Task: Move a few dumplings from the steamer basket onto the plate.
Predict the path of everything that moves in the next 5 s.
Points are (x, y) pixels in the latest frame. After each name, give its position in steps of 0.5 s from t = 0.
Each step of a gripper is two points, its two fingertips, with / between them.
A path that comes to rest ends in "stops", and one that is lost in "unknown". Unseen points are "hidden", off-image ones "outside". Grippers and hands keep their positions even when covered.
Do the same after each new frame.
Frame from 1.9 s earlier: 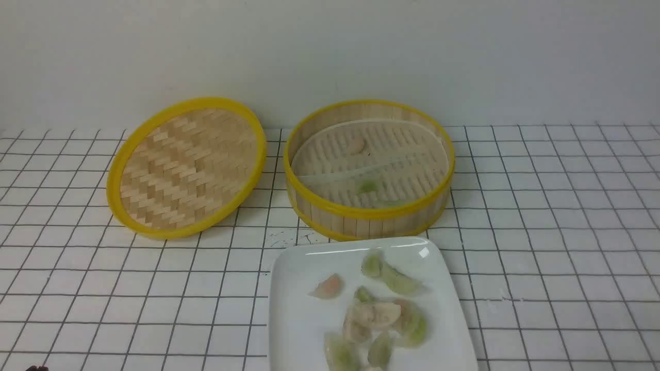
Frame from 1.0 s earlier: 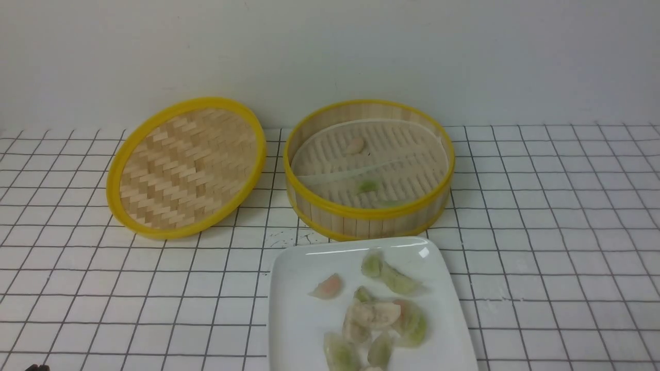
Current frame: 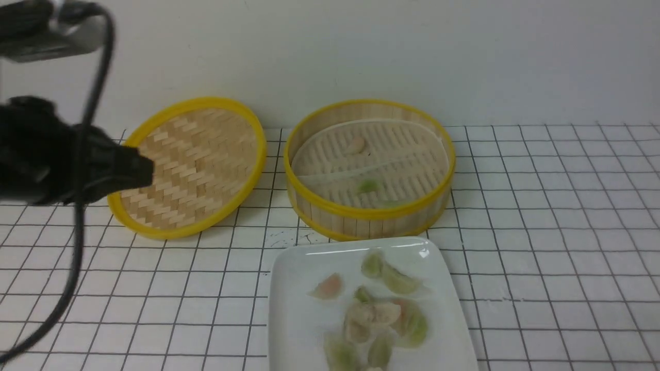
green dumpling: (368, 187) (368, 187) (368, 187) hidden hidden hidden (324, 286) (328, 328) stops
robot's left gripper: (144, 171)/(144, 171) (309, 162)/(309, 162) (366, 160)/(366, 160) (366, 183)/(382, 198) (366, 177)/(372, 184) (332, 153)/(341, 159) (325, 282)/(334, 289) (340, 210)/(361, 226) (340, 109)/(341, 109) (343, 140)/(355, 151) (353, 148)/(359, 154)

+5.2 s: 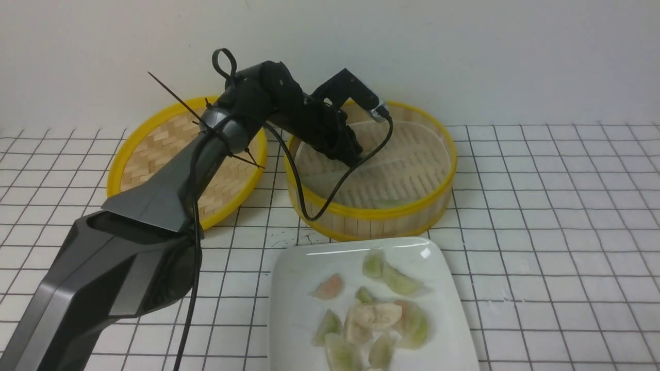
robot's left gripper: (359, 151)/(359, 151) (354, 126)/(354, 126) (343, 161)/(349, 166) (335, 128)/(361, 143) (337, 134)/(358, 147) (348, 130)/(364, 146) (354, 142)/(355, 143) (345, 127)/(345, 127) (350, 130)/(355, 136) (355, 131)/(367, 150) (363, 142)/(366, 147)

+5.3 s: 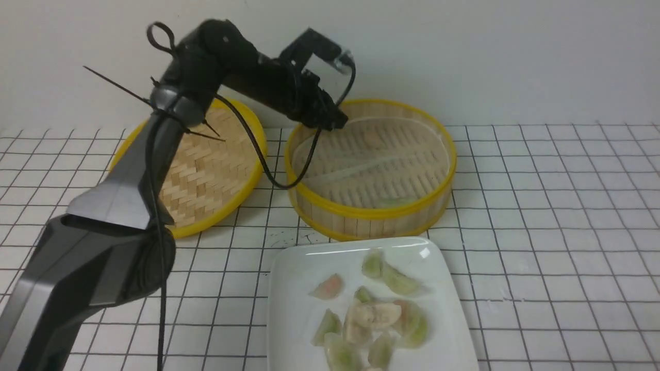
pale pink dumpling: (372, 137) (372, 137) (372, 137) (372, 137) (372, 137) (372, 137) hidden hidden hidden hidden (395, 366)
robot's left gripper: (345, 123)/(345, 123) (325, 17)/(325, 17) (273, 51)/(273, 51) (173, 232)/(173, 232) (95, 239)/(95, 239) outside outside outside outside outside outside
robot's right gripper: outside outside outside outside (493, 110)/(493, 110) (388, 87)/(388, 87) (377, 136)/(391, 132) (363, 149)/(380, 141) (375, 104)/(384, 101) (400, 177)/(412, 174) (404, 355)/(420, 348)

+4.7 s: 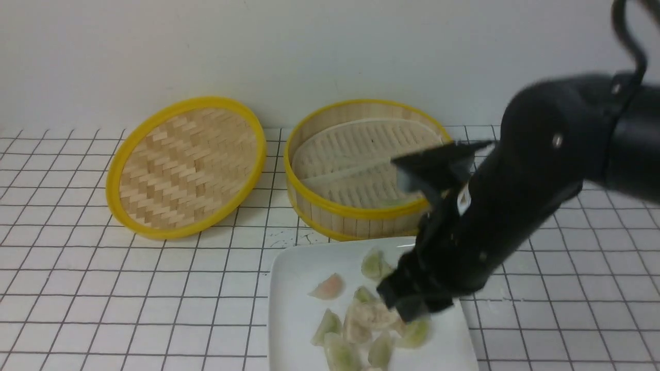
robot's right gripper: (406, 303)/(418, 298) (394, 355)/(423, 342) (501, 213)/(503, 212) outside outside outside outside outside outside outside outside

